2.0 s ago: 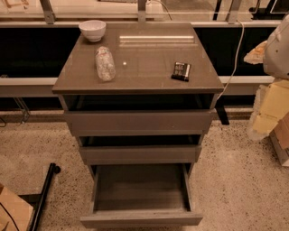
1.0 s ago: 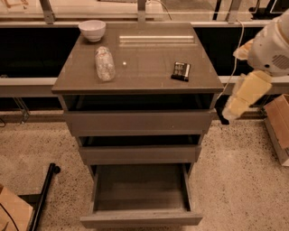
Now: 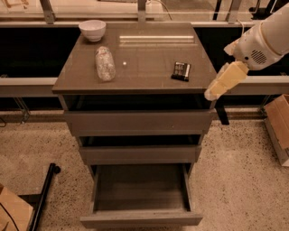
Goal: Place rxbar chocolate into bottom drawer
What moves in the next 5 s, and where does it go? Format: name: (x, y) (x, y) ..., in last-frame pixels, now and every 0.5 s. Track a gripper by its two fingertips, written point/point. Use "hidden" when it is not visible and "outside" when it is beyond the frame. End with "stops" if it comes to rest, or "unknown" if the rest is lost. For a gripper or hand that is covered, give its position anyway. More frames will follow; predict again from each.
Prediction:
black rxbar chocolate bar: (181, 72) (181, 72) (181, 72) (181, 72) (181, 72) (181, 72) (181, 72) (181, 72) (177, 71) (172, 69) (169, 64)
robot gripper with yellow fingers: (208, 97)/(224, 49) (192, 90)/(211, 48) (177, 81)/(196, 45) (173, 80)/(194, 47) (168, 78)/(192, 48) (165, 76)/(191, 50) (164, 72)/(191, 51) (167, 75)/(192, 56) (168, 75)/(188, 60) (170, 73)/(180, 63) (169, 67)/(177, 59)

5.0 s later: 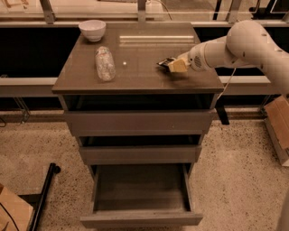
black rxbar chocolate bar: (169, 64) (172, 56) (184, 58) (202, 65) (208, 97) (205, 128) (197, 132) (182, 150) (177, 170) (172, 172) (167, 175)
robot gripper with yellow fingers: (169, 67)/(177, 59) (173, 60)/(180, 50) (187, 63)/(194, 50) (206, 71)/(212, 54) (213, 104)/(218, 87) (211, 134)/(214, 119) (201, 138)/(203, 122) (188, 155)/(189, 140) (182, 173)/(183, 159) (177, 175)/(178, 162) (172, 178)/(174, 166)

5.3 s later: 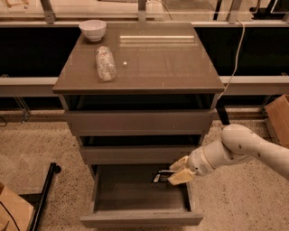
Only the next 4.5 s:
black rxbar chocolate bar: (164, 176) (152, 178) (147, 180) (147, 181) (146, 182) (149, 182) (149, 182) (147, 188) (144, 194) (147, 204)
robot gripper with yellow fingers: (169, 180)/(170, 168) (156, 181)/(157, 171) (151, 182)/(153, 173) (150, 183)/(152, 174) (149, 185)/(151, 175) (153, 185)/(155, 176) (153, 185)/(155, 176) (150, 190)/(153, 182) (147, 195)/(149, 187) (145, 202)/(150, 188)

